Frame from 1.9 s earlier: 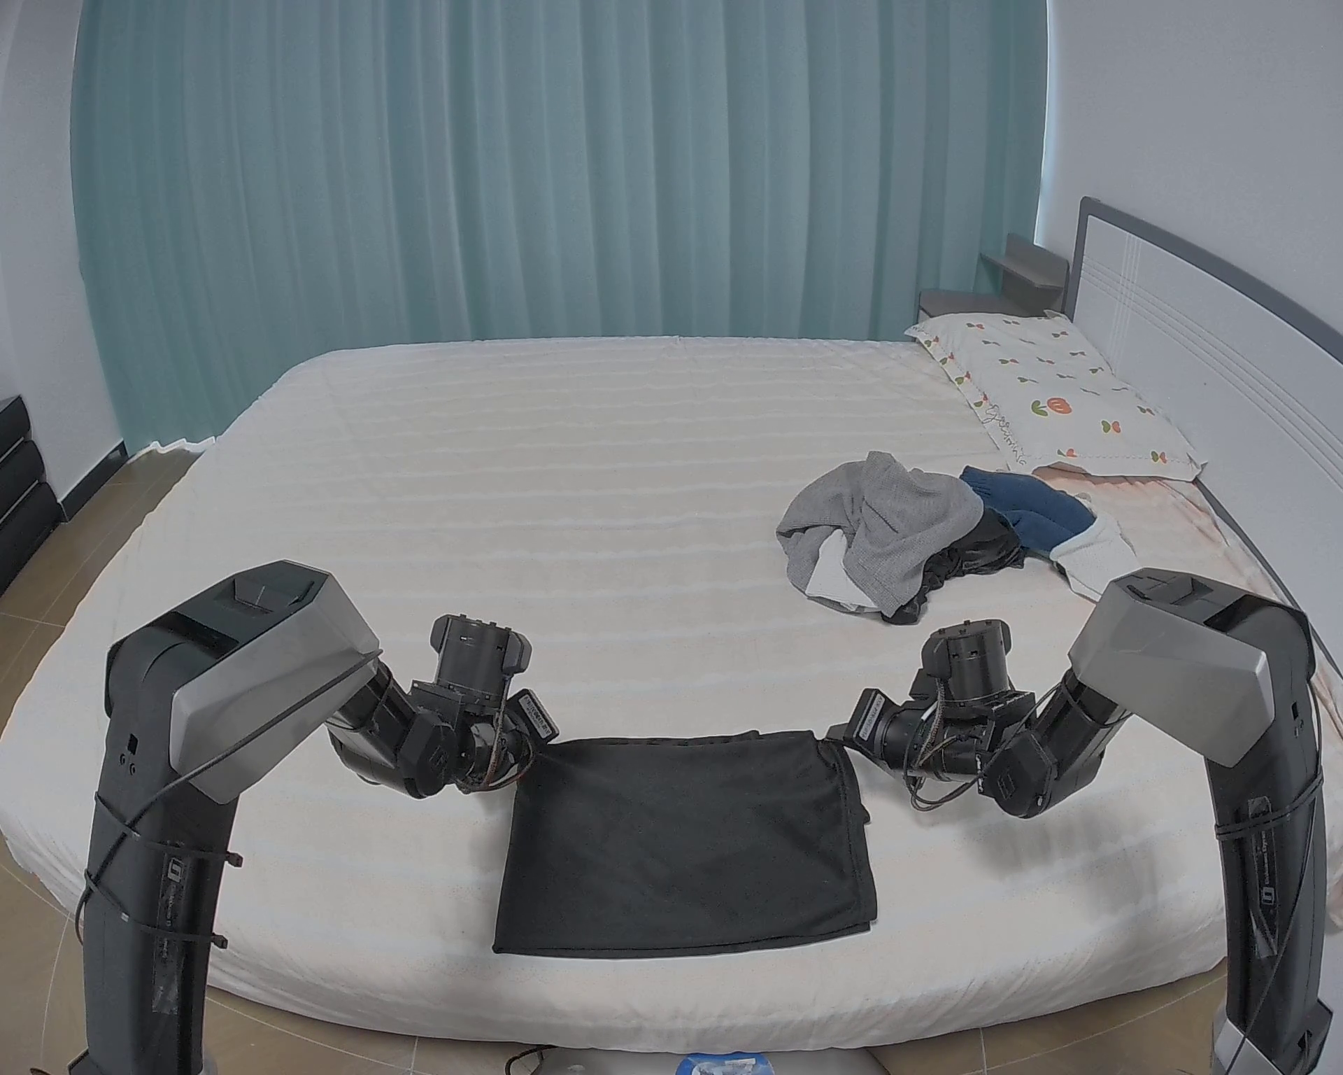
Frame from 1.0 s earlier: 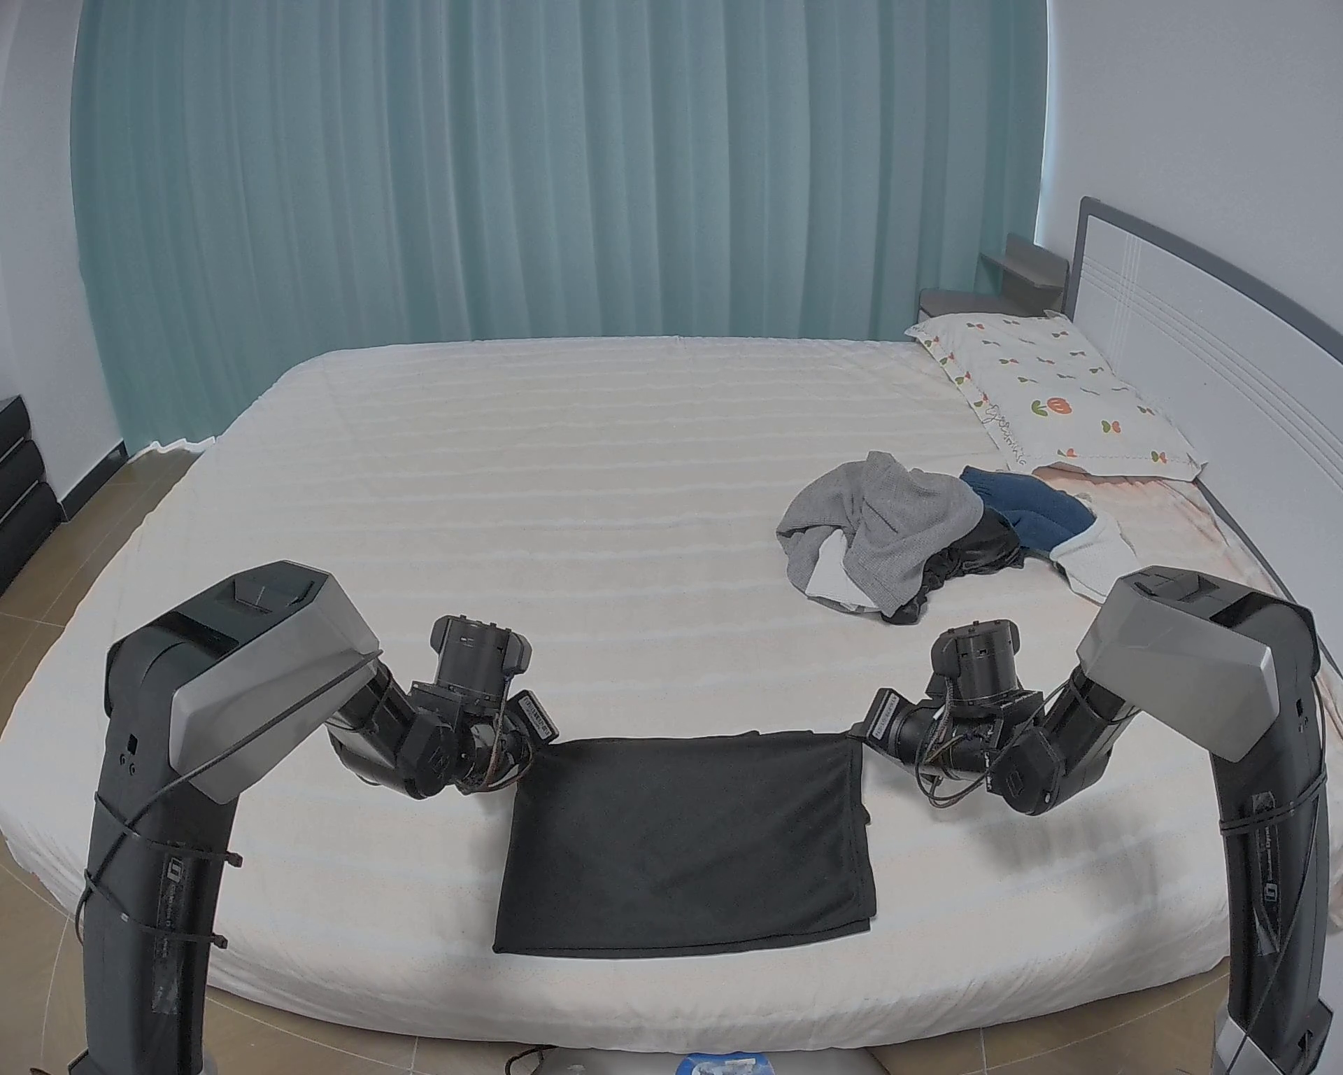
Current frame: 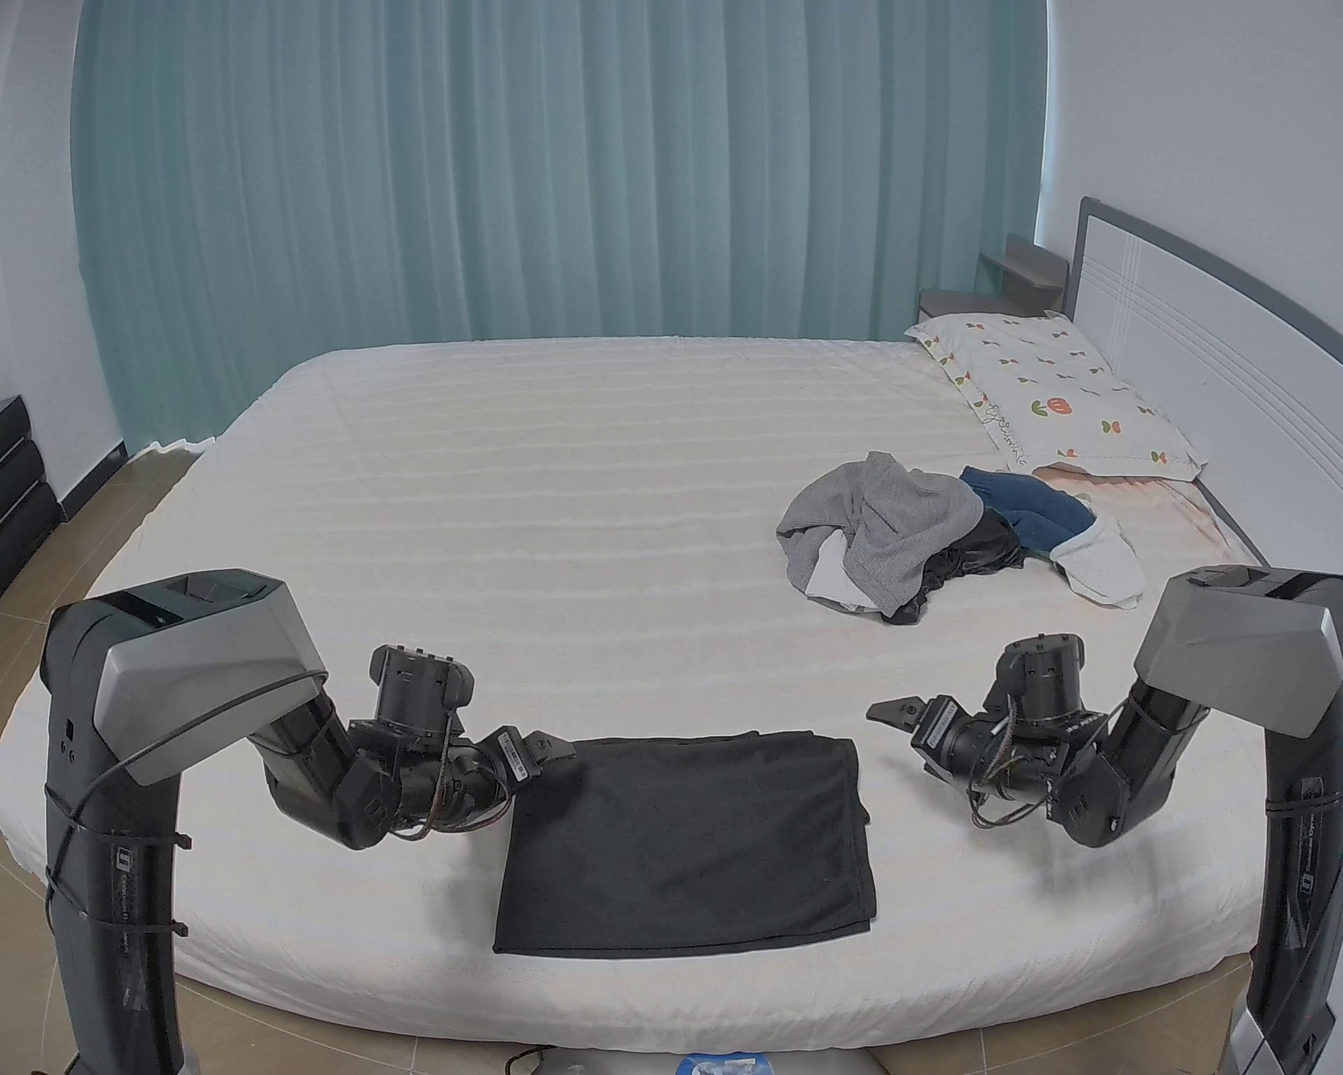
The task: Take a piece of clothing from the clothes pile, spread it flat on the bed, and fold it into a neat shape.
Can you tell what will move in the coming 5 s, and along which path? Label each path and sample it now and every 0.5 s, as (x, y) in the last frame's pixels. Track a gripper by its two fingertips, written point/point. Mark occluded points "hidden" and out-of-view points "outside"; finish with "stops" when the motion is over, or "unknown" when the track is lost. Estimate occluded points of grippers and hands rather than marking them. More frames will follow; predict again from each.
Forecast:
black folded garment: (686, 844) (686, 844) (686, 844) (686, 844) (686, 844) (686, 845) (688, 845) (694, 846) (703, 850) (712, 854) (717, 860)
robot's left gripper: (496, 800)/(568, 759) (508, 823)/(587, 797) (511, 833)/(594, 813) (548, 830)/(555, 828) (546, 829)/(553, 827) (545, 831)/(552, 829) (546, 831)/(552, 830) (545, 832)/(552, 830) (545, 829)/(552, 827) (545, 833)/(552, 831) (550, 845)/(557, 844)
robot's right gripper: (881, 707)/(933, 760) (928, 732)/(965, 790) (928, 752)/(965, 810) (928, 755)/(966, 813) (927, 758)/(966, 815) (927, 758)/(965, 815) (927, 758)/(965, 816) (927, 758)/(965, 815) (923, 763)/(962, 820) (922, 761)/(961, 818) (911, 767)/(952, 823)

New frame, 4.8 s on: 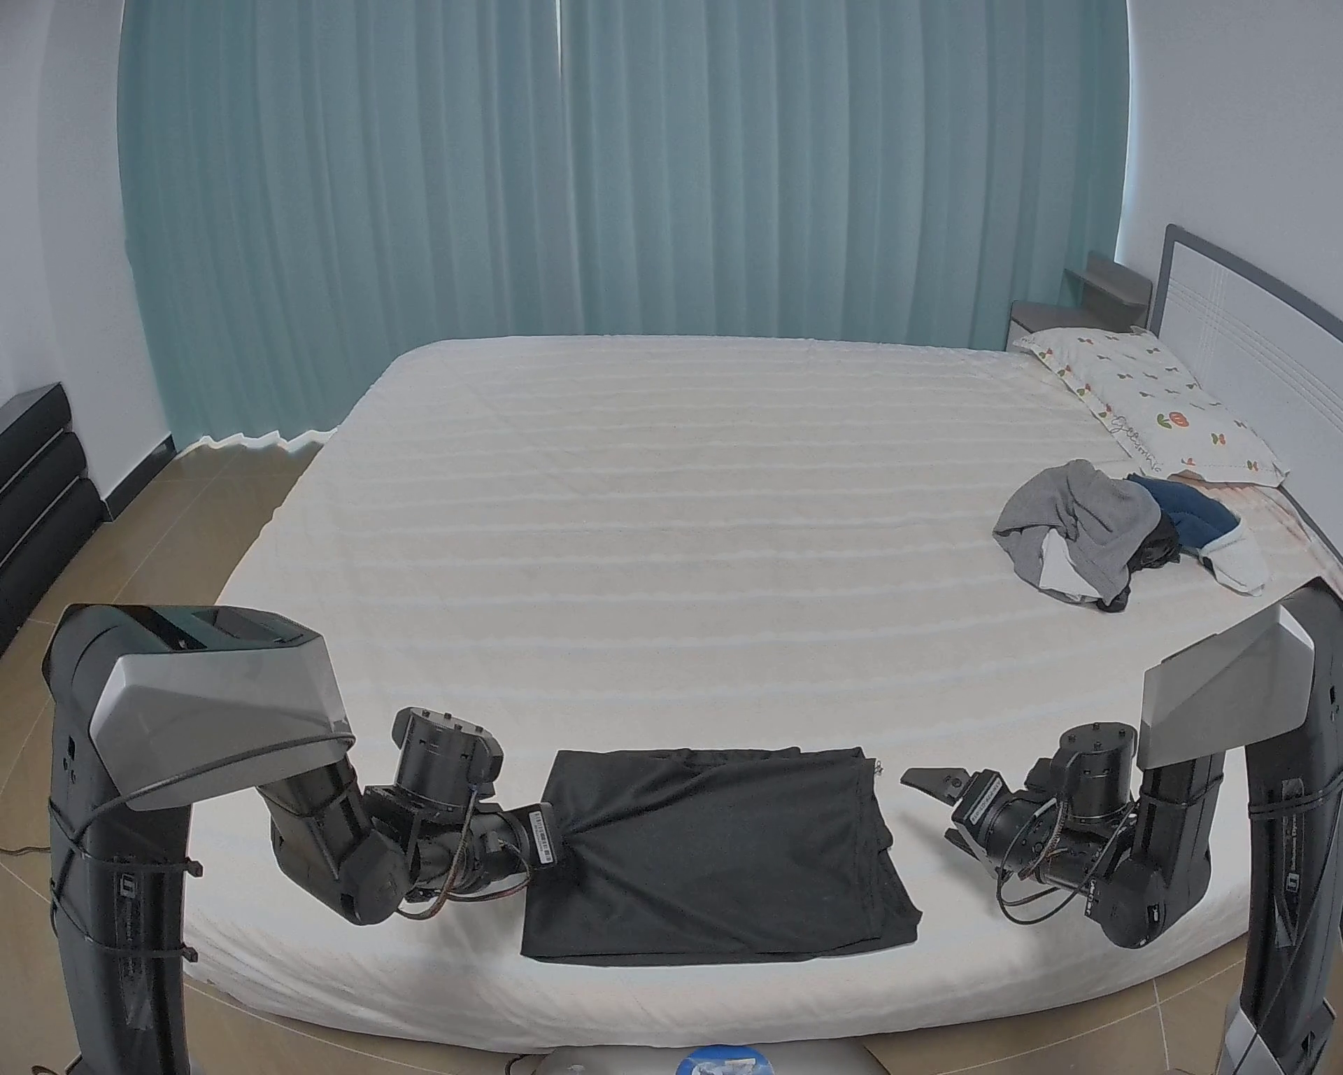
robot's left gripper: (549, 840)/(556, 839) (548, 852)/(562, 849) (521, 852)/(607, 825) (488, 791)/(573, 756) (349, 687)/(443, 641) (187, 673)/(281, 626) (5, 755)/(79, 733) outside/(5, 846) outside/(45, 859) (42, 880)/(132, 923) (60, 895)/(152, 941)
robot's right gripper: (912, 766)/(952, 823) (911, 767)/(952, 823) (911, 767)/(952, 824) (926, 755)/(981, 795) (1045, 707)/(1106, 735) (1162, 786)/(1223, 784) (1247, 892)/(1309, 861) (1291, 903)/outside (1290, 875)/outside (1263, 901)/(1335, 856) (1262, 902)/(1334, 856)

